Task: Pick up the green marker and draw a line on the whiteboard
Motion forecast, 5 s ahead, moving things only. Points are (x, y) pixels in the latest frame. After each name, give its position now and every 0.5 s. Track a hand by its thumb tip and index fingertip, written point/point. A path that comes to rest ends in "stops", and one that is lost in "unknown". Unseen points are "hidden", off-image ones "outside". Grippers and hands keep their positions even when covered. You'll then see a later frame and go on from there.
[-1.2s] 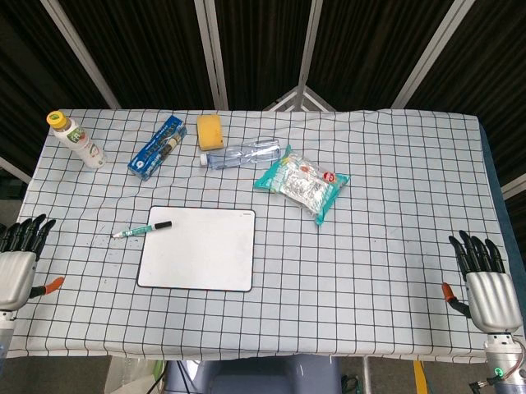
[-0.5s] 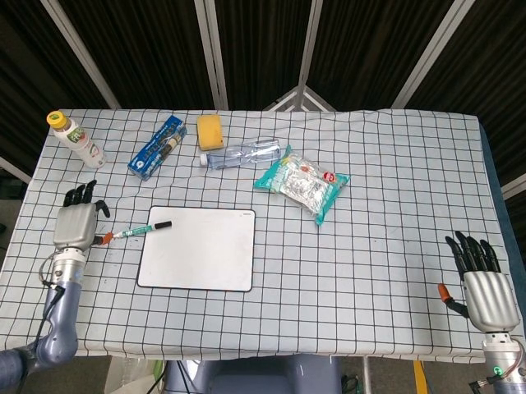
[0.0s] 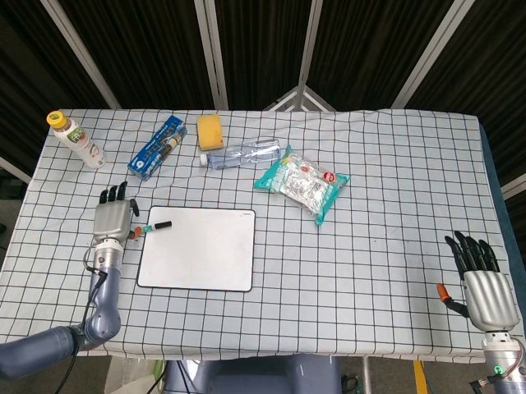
green marker with black cap: (142, 230) (142, 230) (145, 230) (168, 222) (214, 233) (228, 244) (227, 244) (204, 225) (208, 222) (228, 242) (236, 250)
left robot hand: (140, 228)/(138, 216) (147, 233)/(147, 223) (150, 233)/(150, 226) (170, 227)/(170, 218) (215, 237)/(215, 229) (229, 249)/(229, 240) (228, 248)/(228, 240) (205, 229)/(204, 221) (209, 226)/(208, 218) (229, 246)/(229, 238) (238, 253)/(237, 245)

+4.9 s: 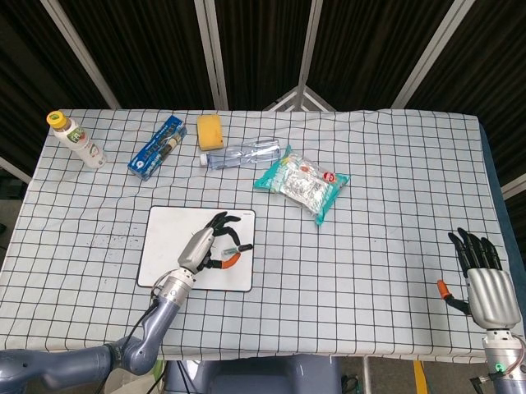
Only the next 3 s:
green marker with black cap: (238, 250) (231, 251) (210, 254) (184, 249) (155, 236) (141, 238) (142, 240)
left robot hand: (239, 253)/(238, 245) (233, 255)/(232, 247) (212, 258)/(211, 250) (186, 253)/(185, 245) (155, 240)/(156, 231) (142, 242)/(143, 233) (133, 250)/(136, 220)

